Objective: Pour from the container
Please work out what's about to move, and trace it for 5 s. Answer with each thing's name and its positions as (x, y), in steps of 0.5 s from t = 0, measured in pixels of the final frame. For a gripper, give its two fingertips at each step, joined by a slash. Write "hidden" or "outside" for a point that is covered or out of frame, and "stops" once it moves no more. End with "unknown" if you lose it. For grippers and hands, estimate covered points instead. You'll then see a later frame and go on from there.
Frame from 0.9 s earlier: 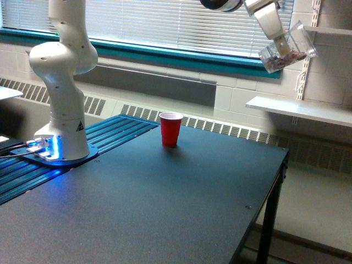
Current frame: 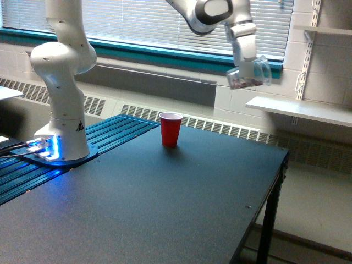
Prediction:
clear plastic container: (249, 74) (225, 73) (200, 73) (181, 73) (168, 76) (161, 82) (160, 86) (157, 89) (153, 91) stops
wrapped candy: (256, 82) (231, 82) (206, 81) (187, 81) (171, 84) (164, 90) (163, 93) (160, 96) (156, 98) (161, 109) (179, 150)
wrapped candy: (250, 82) (226, 81) (203, 80) (183, 80) (168, 83) (161, 88) (160, 92) (156, 94) (153, 97) (157, 105) (166, 153)
wrapped candy: (244, 84) (218, 83) (193, 81) (176, 81) (162, 83) (156, 88) (155, 90) (152, 93) (150, 95) (153, 102) (166, 144)
gripper: (248, 78)/(248, 78) (218, 71)/(219, 71) (199, 75)/(199, 75) (181, 75)/(182, 75) (167, 78)/(167, 78) (160, 83)/(161, 83) (158, 88)/(160, 88) (156, 90)/(157, 90) (152, 92)/(153, 92) (149, 96)/(151, 96) (152, 93)/(153, 93)

